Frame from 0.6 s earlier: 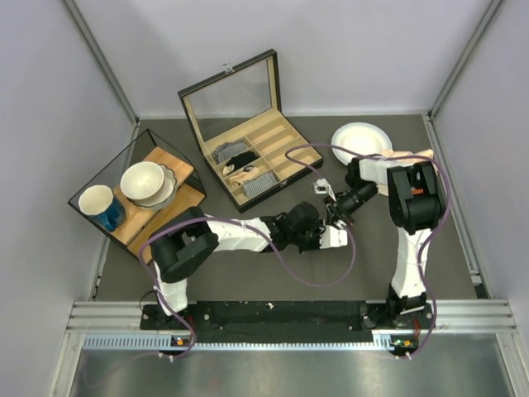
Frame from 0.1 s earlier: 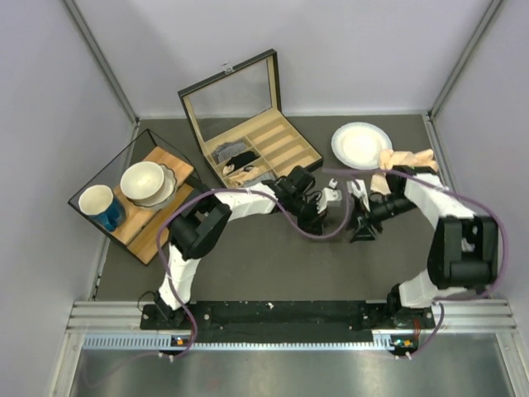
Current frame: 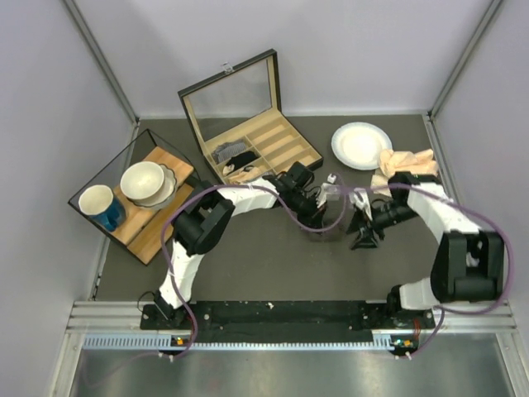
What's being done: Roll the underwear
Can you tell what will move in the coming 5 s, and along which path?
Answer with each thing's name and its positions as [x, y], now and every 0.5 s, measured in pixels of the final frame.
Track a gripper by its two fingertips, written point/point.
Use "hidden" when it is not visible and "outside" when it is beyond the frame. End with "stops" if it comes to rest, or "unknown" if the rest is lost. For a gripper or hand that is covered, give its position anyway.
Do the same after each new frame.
dark grey underwear: [327, 227] [324, 223] [321, 219] [321, 219] [321, 219] [321, 219] [321, 219] [321, 219] [320, 219] [313, 214] [298, 183]
robot's left gripper: [323, 234]/[323, 234] [325, 230]/[325, 230] [324, 225]/[328, 227] [319, 217]/[326, 223] [322, 222]/[328, 229] [319, 218]/[330, 232] [313, 215]/[326, 229] [312, 214]/[325, 228] [322, 231]/[323, 233] [312, 226]/[314, 227] [291, 182]/[293, 183]
robot's right gripper: [349, 248]/[347, 234] [342, 254]/[336, 233] [338, 237]/[335, 227] [338, 235]/[335, 226] [338, 235]/[336, 226] [338, 235]/[336, 226] [338, 235]/[336, 226] [338, 234]/[336, 226] [338, 234]/[336, 225] [341, 237]/[339, 223] [344, 227]/[347, 212]

